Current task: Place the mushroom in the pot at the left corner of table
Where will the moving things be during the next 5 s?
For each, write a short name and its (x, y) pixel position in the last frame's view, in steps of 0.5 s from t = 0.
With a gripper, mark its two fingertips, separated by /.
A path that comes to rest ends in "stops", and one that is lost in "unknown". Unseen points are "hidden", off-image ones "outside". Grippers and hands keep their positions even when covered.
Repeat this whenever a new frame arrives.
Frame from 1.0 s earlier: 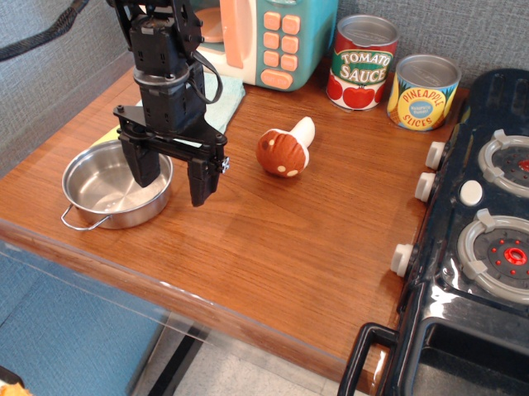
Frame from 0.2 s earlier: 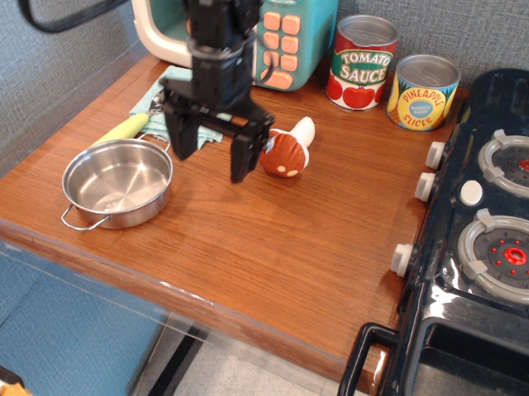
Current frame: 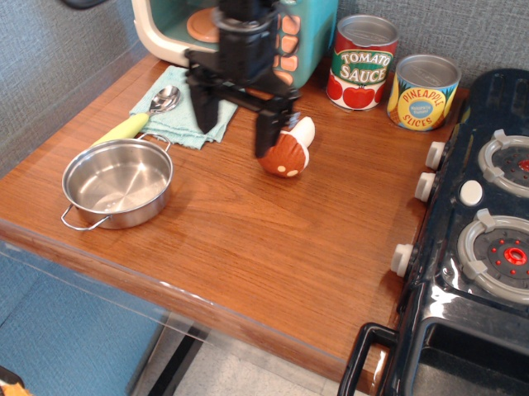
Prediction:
red and white plush mushroom: (285, 148) (285, 148) (288, 149) (227, 159) (166, 168) (117, 177) (116, 186) (114, 191) stops
black robot gripper: (207, 131)/(262, 156) (238, 137)/(290, 159) (255, 154)/(298, 173) (192, 167)/(231, 183) (129, 180)/(165, 193) (77, 191)/(113, 202) (72, 192)/(121, 210) (70, 176)/(125, 200) (73, 169)/(127, 195) stops

